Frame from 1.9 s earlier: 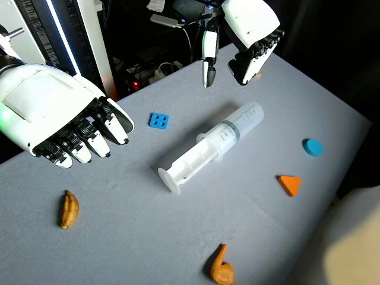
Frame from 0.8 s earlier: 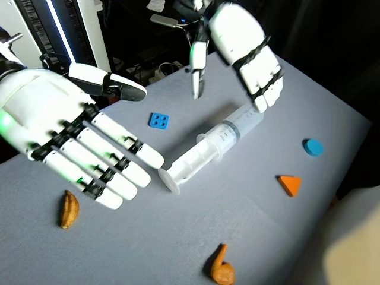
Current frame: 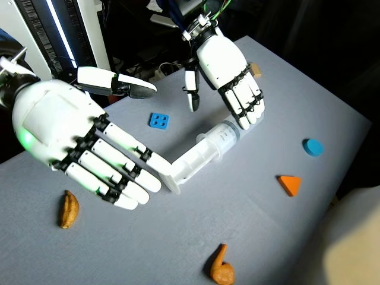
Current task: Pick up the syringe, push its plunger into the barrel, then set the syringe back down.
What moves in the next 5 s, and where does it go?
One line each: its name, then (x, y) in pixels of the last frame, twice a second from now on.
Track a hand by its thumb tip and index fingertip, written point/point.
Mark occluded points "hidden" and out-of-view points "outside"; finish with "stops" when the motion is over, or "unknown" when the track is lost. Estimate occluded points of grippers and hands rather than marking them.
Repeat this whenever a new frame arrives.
large translucent plastic syringe: (213, 146) (213, 146) (213, 146) (213, 146) (213, 146) (213, 145) (214, 142) (215, 139) (214, 136) (208, 135) (211, 136)
left robot hand: (156, 91)/(171, 172) (155, 95)/(167, 178) (155, 97)/(168, 179) (155, 95)/(169, 177) (155, 93)/(169, 174) (155, 91)/(170, 173) (154, 87)/(168, 171) (152, 83)/(166, 170) (149, 86)/(158, 176) (142, 109)/(134, 200) (151, 108)/(143, 194)
right robot hand: (194, 110)/(246, 128) (188, 120)/(237, 139) (195, 126)/(243, 142) (197, 131)/(243, 148) (199, 137)/(243, 154) (201, 140)/(243, 157) (202, 135)/(240, 155) (202, 130)/(237, 152) (203, 126)/(233, 151) (201, 123)/(227, 154) (204, 124)/(230, 156)

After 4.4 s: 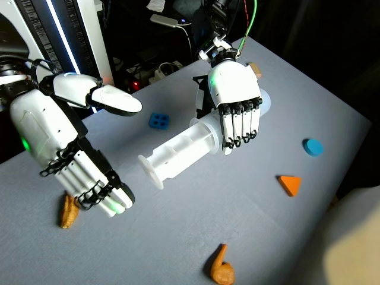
large translucent plastic syringe: (207, 135) (210, 136) (213, 137) (218, 137) (228, 132) (239, 127) (246, 124) (239, 127) (233, 129) (224, 132) (219, 139)
left robot hand: (140, 109)/(132, 201) (149, 109)/(141, 195) (158, 108)/(150, 190) (170, 106)/(162, 184) (191, 97)/(183, 178) (211, 88)/(204, 171) (224, 82)/(219, 167) (207, 88)/(207, 173) (189, 94)/(195, 178) (174, 106)/(182, 190) (165, 125)/(175, 198)
right robot hand: (201, 122)/(227, 153) (204, 124)/(229, 156) (207, 126)/(231, 158) (210, 127)/(235, 159) (214, 126)/(240, 158) (217, 124)/(246, 157) (219, 124)/(249, 157) (211, 128)/(240, 160) (202, 131)/(231, 163) (194, 135)/(221, 166) (189, 143)/(214, 171)

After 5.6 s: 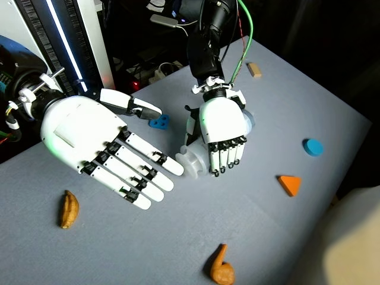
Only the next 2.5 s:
large translucent plastic syringe: (217, 143) (216, 145) (214, 148) (213, 151) stops
left robot hand: (161, 115)/(182, 172) (157, 115)/(179, 171) (157, 117)/(179, 173) (157, 118)/(178, 174) (156, 122)/(173, 173) (153, 134)/(154, 167)
right robot hand: (188, 147)/(214, 175) (186, 148)/(213, 175) (183, 150)/(224, 180) (187, 148)/(241, 178) (212, 135)/(268, 145) (213, 124)/(237, 129)

